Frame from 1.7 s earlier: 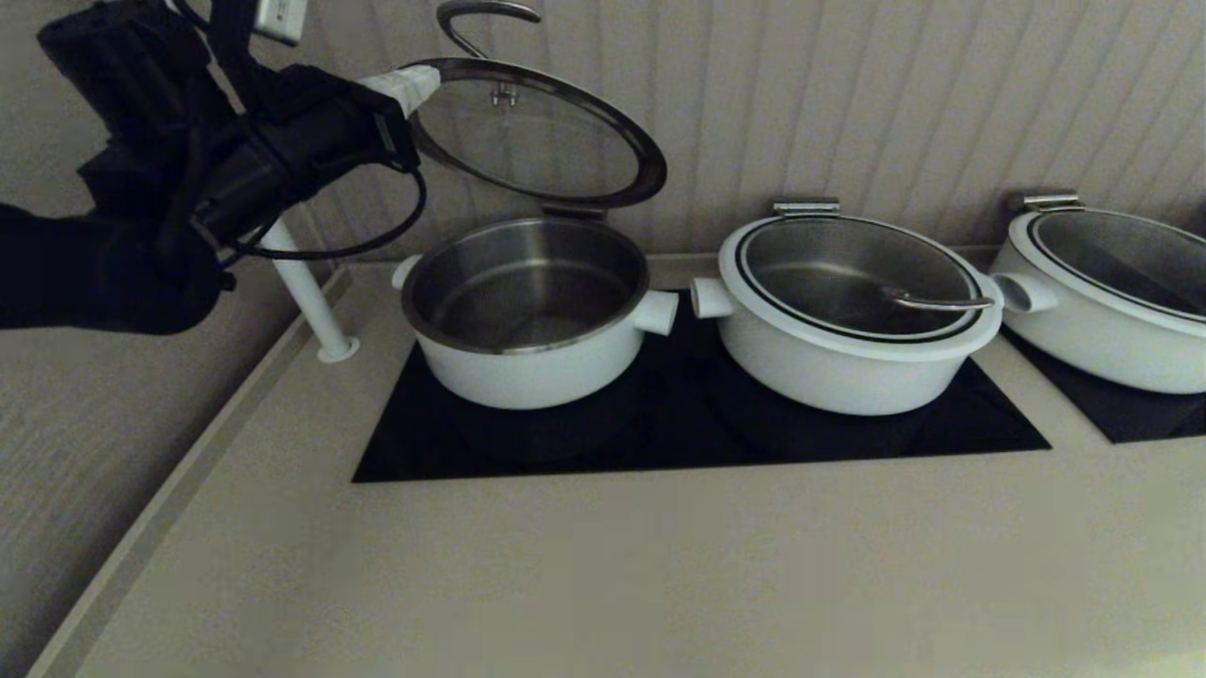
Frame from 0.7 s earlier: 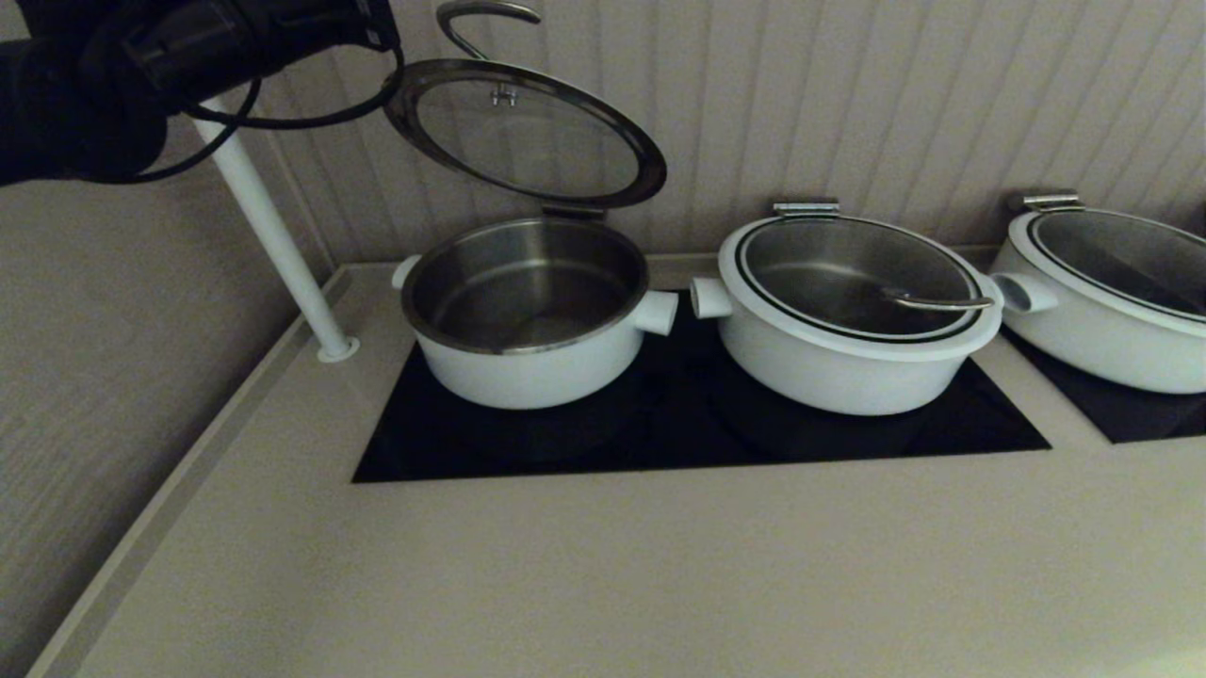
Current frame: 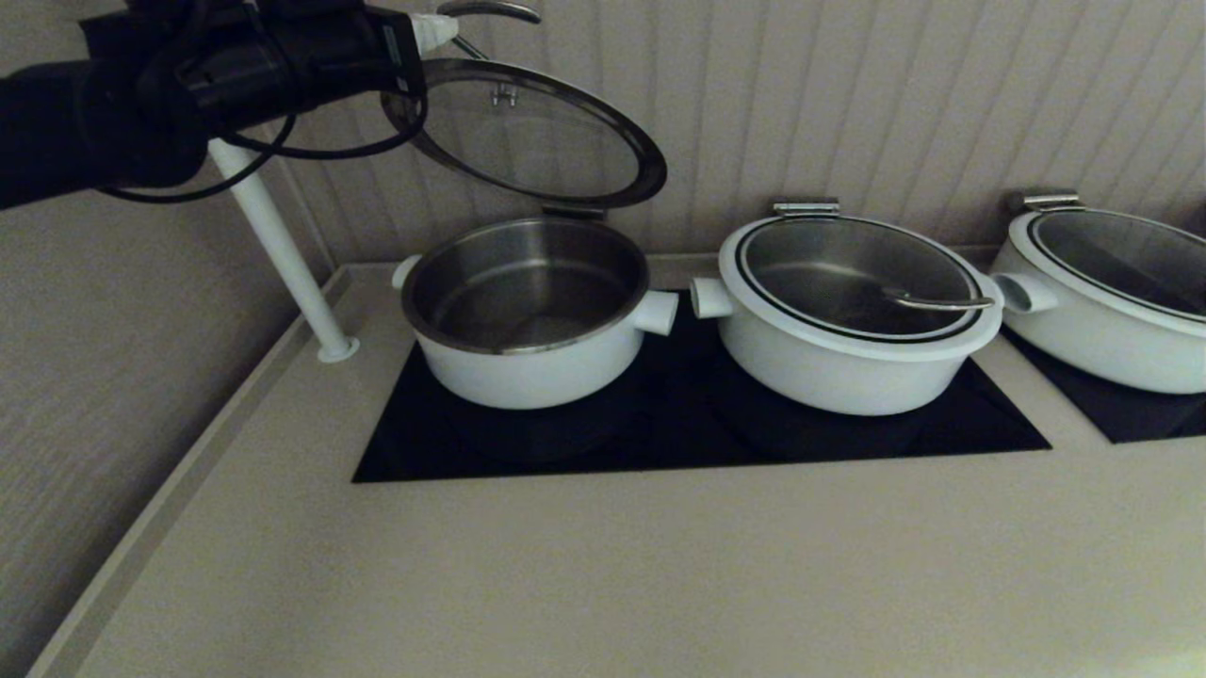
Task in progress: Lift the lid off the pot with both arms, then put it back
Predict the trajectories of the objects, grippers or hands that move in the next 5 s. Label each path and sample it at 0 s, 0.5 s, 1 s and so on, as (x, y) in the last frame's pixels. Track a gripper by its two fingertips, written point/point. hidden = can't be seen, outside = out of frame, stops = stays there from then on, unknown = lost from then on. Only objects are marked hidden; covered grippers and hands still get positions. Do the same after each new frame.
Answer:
glass pot lid with metal handle: (526, 128) (526, 128) (526, 128) (525, 135) (523, 145) (522, 156) (522, 155) (522, 156) stops
robot's left gripper: (454, 30)/(456, 30) (457, 39)/(460, 39) (458, 49)/(461, 50) (456, 69)/(459, 69) (455, 96)/(458, 97) (450, 115)/(453, 116) (445, 105)/(448, 106) (450, 82)/(453, 82) (463, 105)/(465, 106) stops

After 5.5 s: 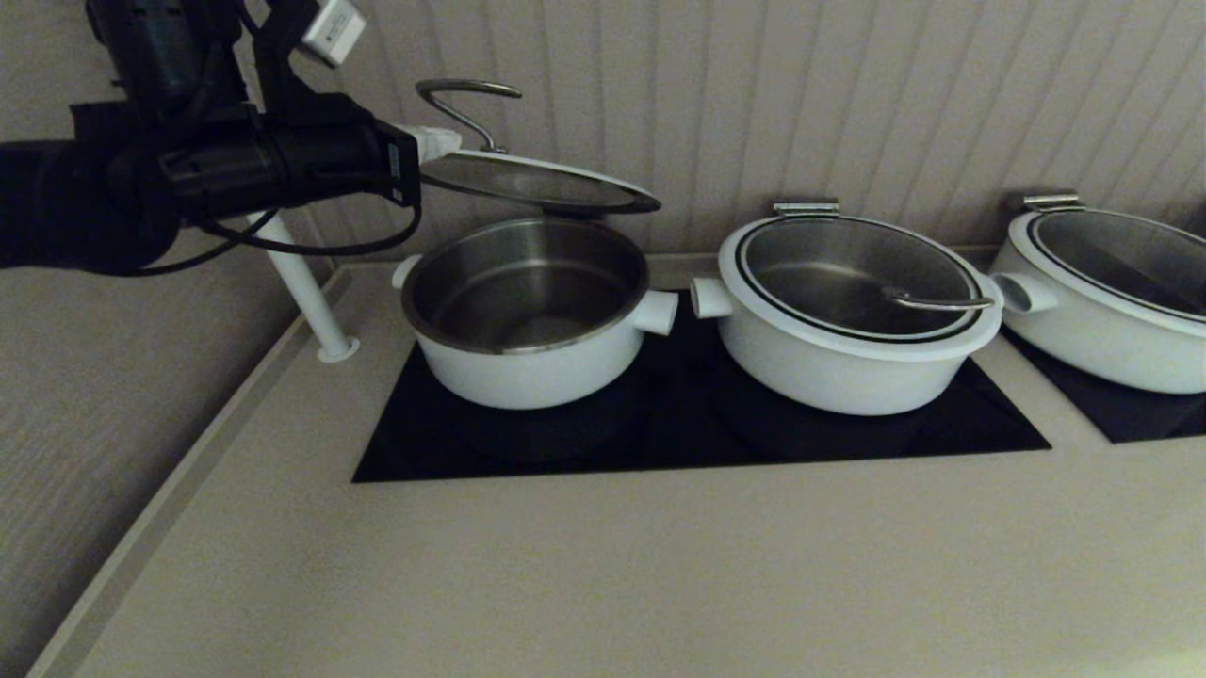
glass pot lid with metal handle: (518, 177) (518, 184) (517, 190) (516, 196) (516, 204) (516, 212) (516, 216) stops
robot's left gripper: (457, 140)/(459, 141) (454, 158)/(457, 159) (452, 167)/(454, 168) (453, 186)/(455, 187) (453, 197)/(455, 198) (452, 216)/(454, 217) (451, 228)/(454, 229) (450, 218)/(453, 219) (456, 217)/(458, 218) (462, 209)/(465, 210) (465, 224)/(467, 225)

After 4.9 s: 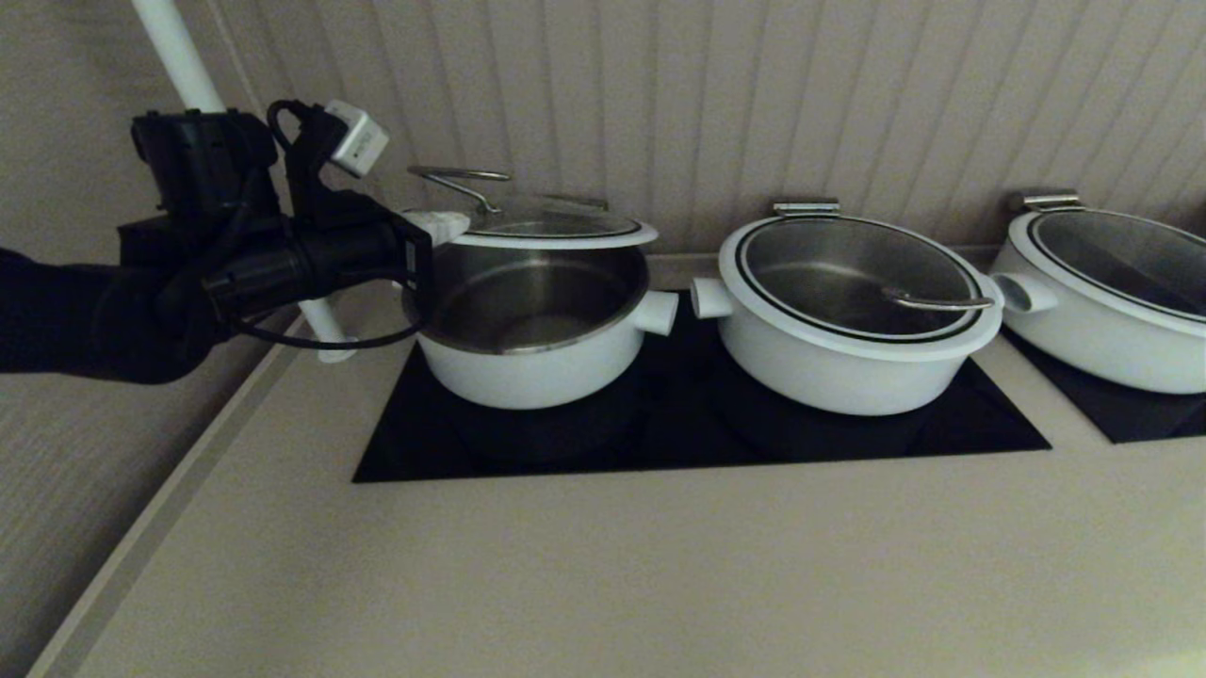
glass pot lid with metal handle: (516, 222) (518, 236) (518, 239) (518, 242) (518, 245) (520, 253) (520, 258) stops
robot's left gripper: (465, 220)/(467, 221) (464, 244)/(466, 245) (459, 252)/(461, 253) (459, 264)/(461, 265) (463, 265)/(465, 266) (468, 274)/(470, 275) (468, 285)/(470, 286) (465, 304)/(467, 305) (465, 315)/(467, 316) stops

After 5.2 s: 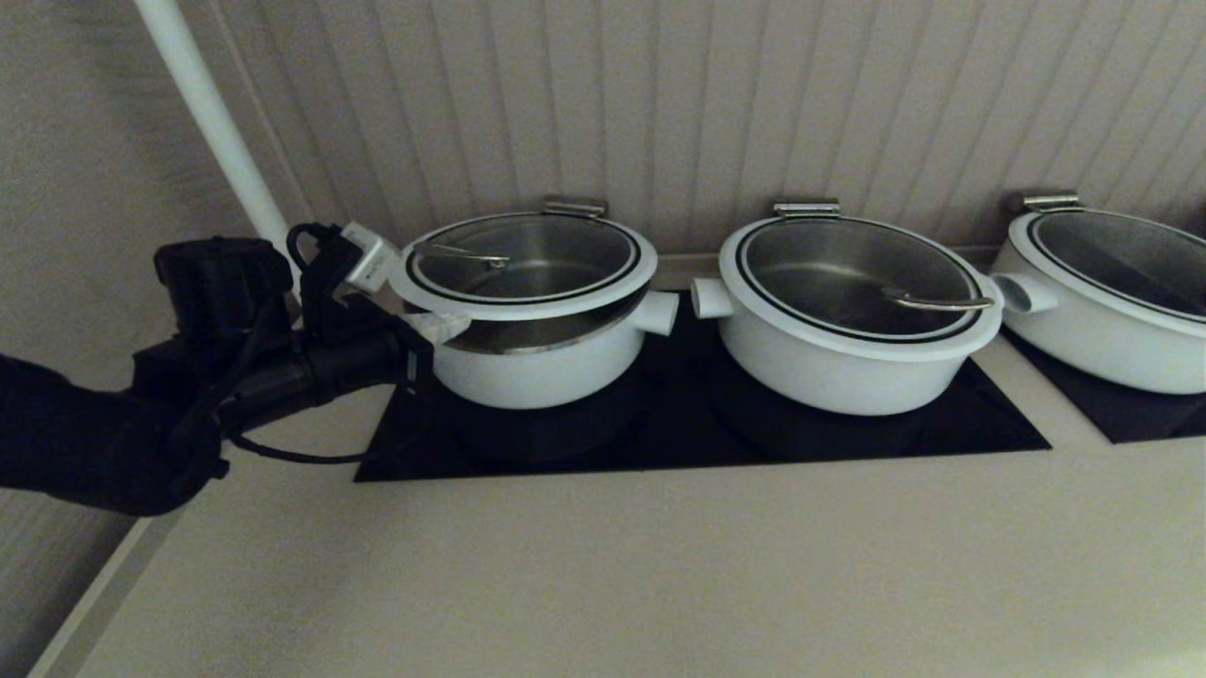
robot's left gripper: (464, 314)/(467, 315) (460, 285)/(462, 286) (450, 296)/(452, 297) (443, 295)/(445, 296) (453, 294)/(455, 295) (458, 304)/(460, 306) (458, 312)/(461, 313) (458, 325)/(460, 326) stops

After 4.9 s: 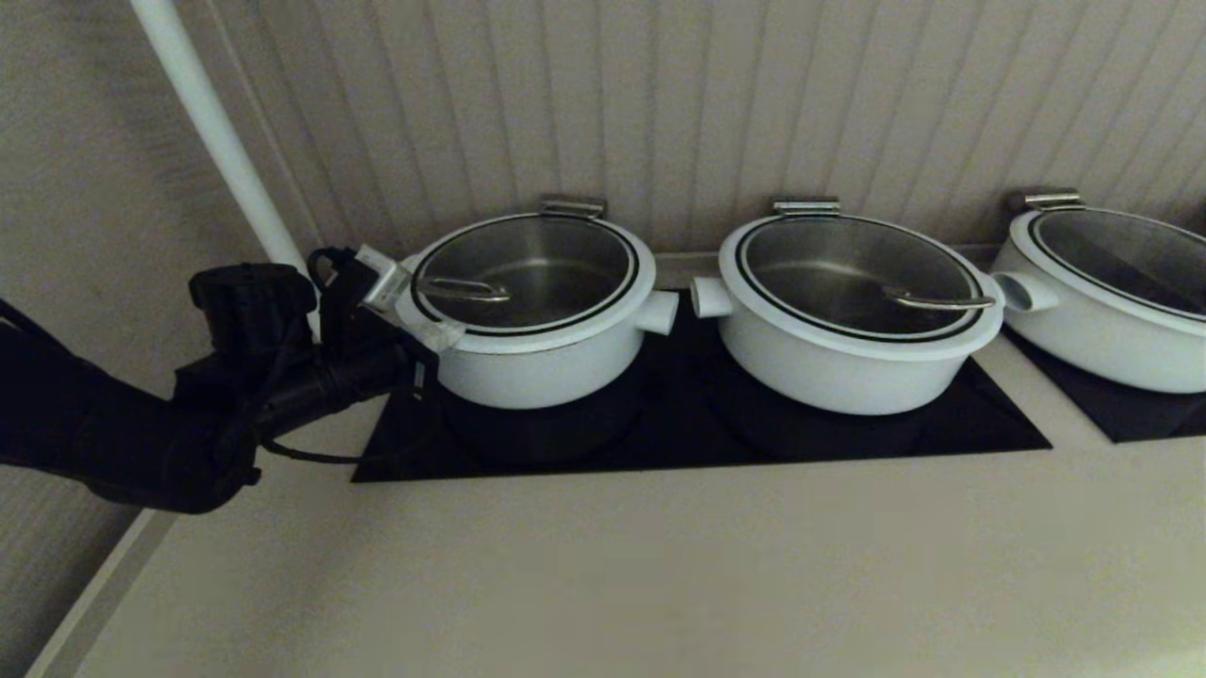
robot's left gripper: (458, 326)/(460, 327) (452, 337)/(454, 338) (444, 339)/(447, 340) (426, 353)/(428, 355) (390, 371)/(392, 372) (346, 385)/(349, 386) (293, 418)/(296, 420) (246, 463)/(250, 465) (190, 531)/(194, 533) (122, 662)/(127, 664) outside

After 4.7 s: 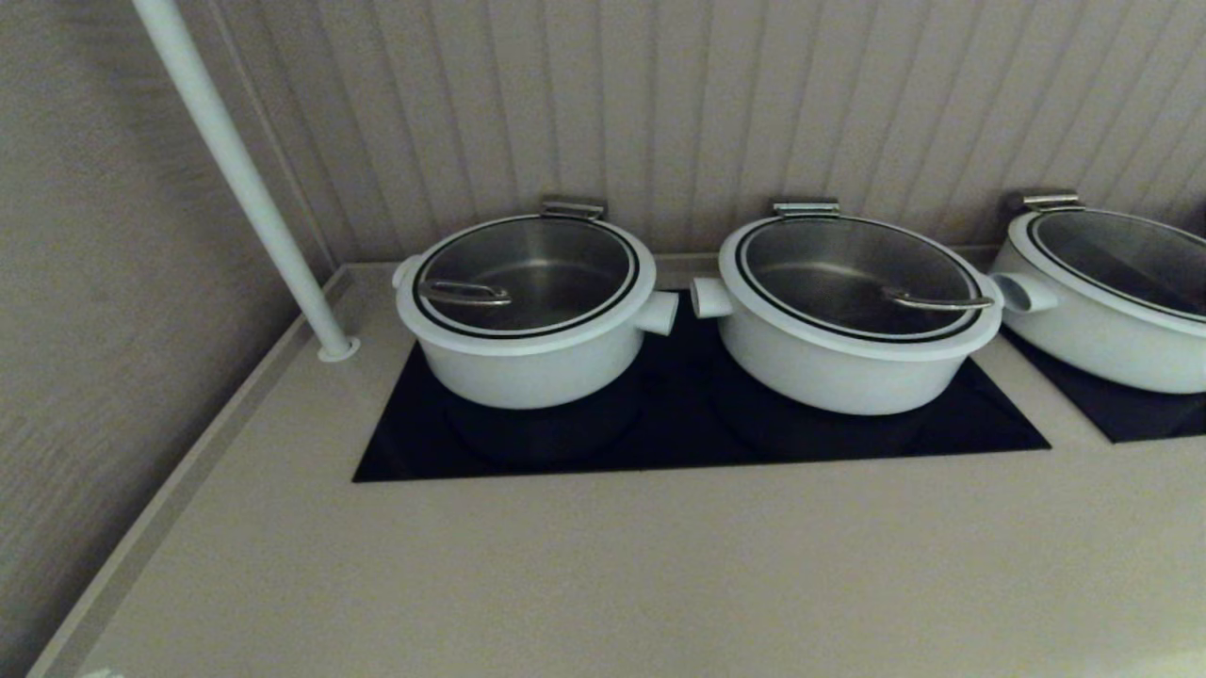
robot's left gripper: (114, 674)/(119, 676) outside outside outside outside stops

